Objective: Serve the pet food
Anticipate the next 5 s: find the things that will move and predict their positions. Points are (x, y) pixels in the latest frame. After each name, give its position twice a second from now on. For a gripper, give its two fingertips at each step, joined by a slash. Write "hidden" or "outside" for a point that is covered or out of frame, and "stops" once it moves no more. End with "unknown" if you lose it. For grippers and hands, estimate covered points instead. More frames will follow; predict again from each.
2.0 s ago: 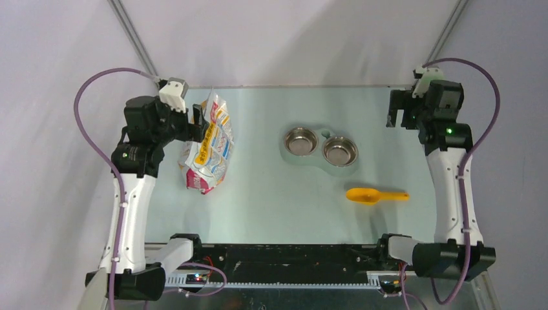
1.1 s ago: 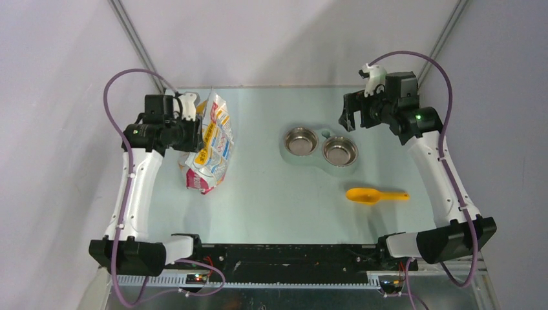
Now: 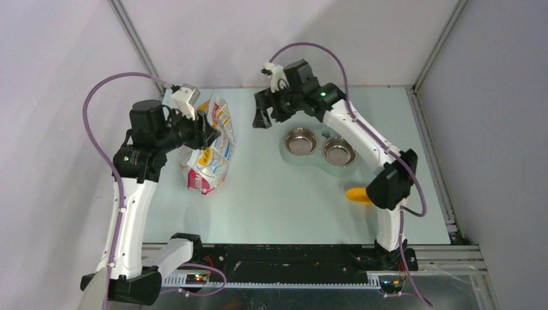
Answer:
robot's left gripper: (210, 128)/(220, 132) (204, 100)/(210, 101) (203, 108)/(208, 108) (205, 110)/(208, 111) (201, 111)/(207, 111) (201, 110)/(203, 110) (201, 111)/(205, 112) (203, 113)/(206, 113) (205, 112)/(209, 112) (206, 117)/(211, 118) (188, 111)/(200, 112)
robot's right gripper: (253, 126)/(270, 117) (247, 115)/(263, 112) (266, 125)/(282, 118) (284, 140)/(299, 131) (288, 139)/(303, 130) (287, 140)/(302, 131) (287, 140)/(302, 131) (287, 142)/(303, 133) (287, 141)/(302, 133) (276, 135)/(292, 127) (239, 118)/(254, 113)

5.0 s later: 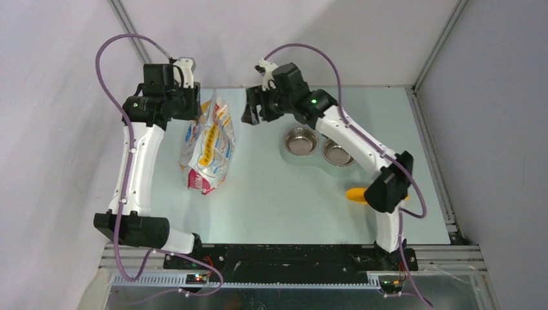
robot's left gripper: (190, 110)/(201, 111) (188, 115)/(199, 113) (198, 111)/(202, 110) (199, 112)/(203, 112) (205, 115)/(209, 114) (207, 114)/(209, 114) (204, 115)/(208, 114) (207, 112)/(212, 112) (205, 116)/(213, 117) (191, 155)/(200, 157) (194, 140)/(204, 142)
robot's right gripper: (242, 119)/(258, 114) (218, 118)/(232, 116) (207, 116)/(218, 115) (210, 115)/(217, 114) (213, 116)/(219, 115) (215, 115)/(220, 115) (212, 117)/(219, 117) (227, 119)/(234, 119) (233, 120)/(240, 120) stops

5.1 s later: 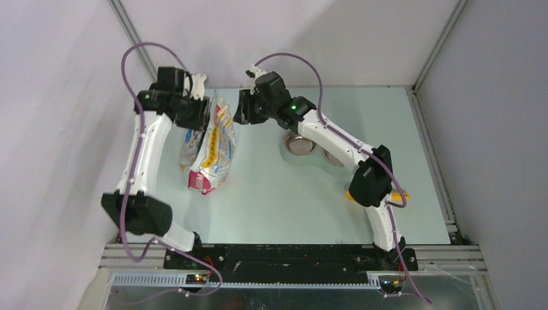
robot's left gripper: (198, 126)/(207, 128) (207, 100)/(216, 102) (197, 124)/(206, 125) (198, 135)/(203, 135) (202, 137)/(203, 137) (206, 136)/(206, 136) (207, 134)/(207, 134) (179, 121)/(179, 121) (187, 118)/(191, 119) (195, 105)/(204, 108) (197, 102)/(197, 102)
robot's right gripper: (235, 119)/(243, 118) (230, 115)/(249, 112) (207, 119)/(225, 116) (204, 124)/(221, 121) (208, 121)/(221, 119) (216, 119)/(225, 117) (214, 125)/(217, 125) (247, 120)/(247, 120) (245, 116)/(248, 114) (222, 115)/(233, 105) (233, 106)/(242, 99)

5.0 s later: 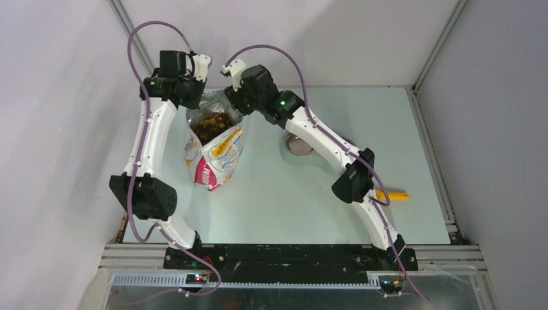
robot's left gripper: (197, 103)/(197, 103) (188, 95)/(202, 99) (165, 103)/(196, 112) (220, 152)/(237, 171) (274, 171)/(279, 194) (333, 164)/(339, 173) (348, 181)/(351, 187) (353, 183)/(355, 186) (353, 187)/(354, 190) (356, 191)/(357, 192) (351, 189)/(353, 192)
robot's right gripper: (233, 106)/(241, 99) (238, 111)/(248, 102) (300, 139)/(320, 120) (357, 156)/(381, 143) (383, 180)/(397, 172) (388, 171)/(406, 163) (385, 159)/(404, 155) (385, 154)/(403, 151) (388, 145)/(408, 142) (401, 136)/(420, 136) (410, 129)/(426, 133)

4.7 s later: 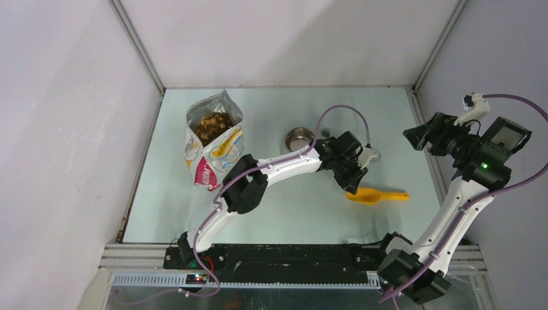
yellow plastic scoop: (374, 196) (373, 188) (374, 193) (374, 194) (374, 194) (376, 196) (378, 199) (380, 201) (364, 188) (344, 175) (323, 166)
robot's left gripper: (354, 190)/(356, 193) (349, 188)/(351, 191) (348, 185)/(353, 192) (345, 187)/(351, 196) (328, 169)/(333, 181) (300, 175)/(306, 191) (293, 171)/(299, 186) (294, 172)/(299, 186) (292, 174)/(298, 187) (282, 163)/(289, 178) (295, 150)/(302, 163)
robot's right gripper: (405, 131)/(424, 133) (411, 128)/(427, 133) (410, 137)/(427, 142) (400, 169)/(416, 165) (385, 178)/(387, 163) (386, 181)/(380, 167) (381, 192)/(376, 181) (383, 197)/(378, 187) (372, 193)/(372, 193) (342, 170)/(342, 170) (324, 166)/(324, 166)

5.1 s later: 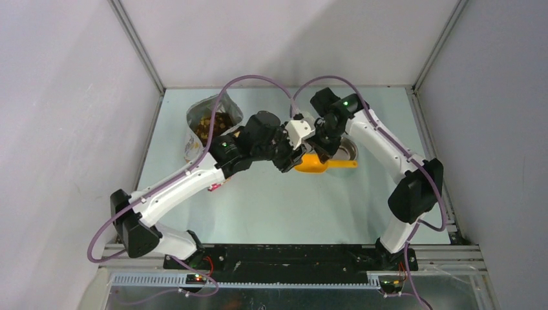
yellow plastic scoop: (321, 164) (319, 165) (319, 158) (319, 150) (319, 149) (320, 146) (320, 151) (318, 157) (313, 167) (304, 172) (297, 173)
robot's left gripper: (295, 150)/(302, 162) (297, 149)/(303, 158) (285, 148)/(294, 159) (294, 156)/(298, 160) (295, 149)/(296, 150) (296, 144)/(296, 144) (292, 147)/(292, 147) (291, 151)/(291, 151) (278, 151)/(282, 157) (273, 143)/(278, 157) (293, 151)/(295, 162)
robot's right gripper: (322, 161)/(322, 161) (317, 159)/(317, 159) (321, 155)/(321, 155) (322, 146)/(322, 146) (321, 144)/(321, 144) (322, 141)/(327, 135) (342, 158)/(352, 129) (344, 167)/(347, 145) (343, 169)/(343, 163) (334, 176)/(334, 170) (325, 175)/(324, 169)

